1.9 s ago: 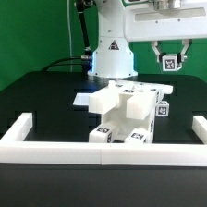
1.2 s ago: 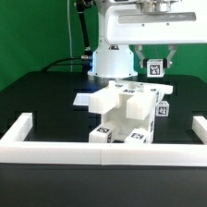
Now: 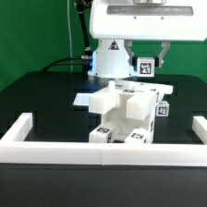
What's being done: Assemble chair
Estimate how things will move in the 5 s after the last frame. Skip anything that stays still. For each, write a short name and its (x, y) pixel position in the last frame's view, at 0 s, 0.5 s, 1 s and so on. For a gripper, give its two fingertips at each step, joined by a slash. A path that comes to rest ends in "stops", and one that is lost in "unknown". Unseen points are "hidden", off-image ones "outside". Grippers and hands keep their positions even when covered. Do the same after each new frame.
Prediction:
white cube nut with markers: (146, 67) (147, 71) (148, 75) (148, 76) (147, 77) (146, 79) (145, 81) (145, 81) (146, 81) stops
gripper: (137, 66)/(153, 66) (138, 70)/(155, 70) (139, 74)/(155, 75) (139, 75)/(155, 76) (139, 75)/(155, 76) (137, 78)/(153, 80) (137, 79)/(153, 80) (137, 79)/(153, 80) (138, 78)/(153, 80) (141, 78)/(152, 81) (143, 78)/(151, 81)

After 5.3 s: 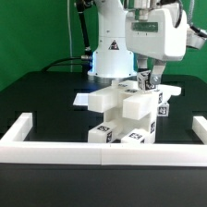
gripper: (143, 78)/(153, 83) (138, 78)/(162, 84) (132, 78)/(165, 83) (129, 78)/(164, 82) (127, 74)/(161, 78) (132, 73)/(167, 78) (132, 74)/(168, 76) (131, 75)/(168, 77) (131, 76)/(167, 78) (128, 77)/(165, 78) (138, 77)/(154, 78)

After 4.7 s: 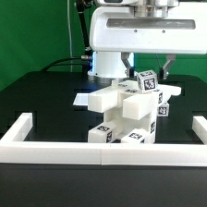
white cube nut with markers: (147, 81) (147, 81) (148, 81) (150, 82) (151, 82) (152, 83) stops
white chair assembly: (130, 109) (130, 109) (131, 109) (134, 110) (135, 110) (137, 110) stops
gripper: (128, 77)/(164, 78) (138, 77)/(154, 78) (138, 77)/(154, 78) (139, 76)/(153, 79) (143, 76)/(151, 79) (140, 74)/(164, 81) (135, 75)/(169, 80) (132, 74)/(169, 76) (137, 77)/(172, 77) (143, 78)/(165, 78) (145, 78)/(162, 78)

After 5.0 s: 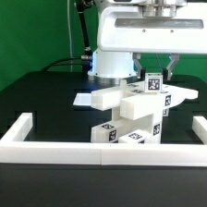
gripper: (145, 78)/(162, 78) (146, 77)/(161, 79) (147, 77)/(160, 80) (146, 76)/(163, 81) (145, 76)/(178, 80) (142, 79)/(179, 81) (139, 80)/(175, 80) (142, 80)/(168, 80) (147, 80)/(163, 80) stops

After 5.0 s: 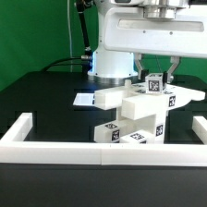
white cube nut with markers: (156, 84) (157, 84) (159, 84) (161, 85) (161, 85) (161, 85) (161, 85) (161, 85) (161, 85) (162, 85) (163, 86)
white chair assembly: (142, 111) (143, 111) (145, 111) (146, 112) (146, 112) (146, 112) (146, 112) (146, 112) (146, 112) (148, 112) (150, 112)
gripper: (147, 79)/(163, 81) (149, 79)/(162, 82) (151, 80)/(162, 82) (146, 79)/(168, 83) (145, 79)/(180, 83) (146, 79)/(184, 82) (144, 80)/(179, 81) (153, 80)/(169, 81) (153, 80)/(170, 81) (154, 80)/(170, 82) (156, 80)/(169, 82)

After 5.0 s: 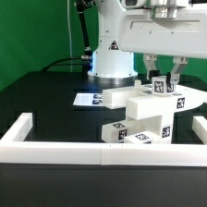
white cube nut with markers: (163, 86) (166, 86) (168, 86) (169, 86) (169, 86) (169, 86) (169, 87) (168, 86) (169, 86) (170, 86) (172, 87)
white chair assembly: (150, 112) (152, 112) (154, 113) (154, 113) (154, 113) (154, 113) (154, 113) (154, 113) (154, 112) (156, 112) (157, 113)
gripper: (156, 80)/(169, 82) (159, 80)/(169, 82) (158, 80)/(174, 84) (157, 80)/(187, 84) (154, 80)/(190, 84) (152, 81)/(189, 83) (161, 81)/(178, 82) (162, 81)/(178, 83) (164, 81)/(178, 83) (168, 81)/(178, 83) (171, 81)/(177, 83)

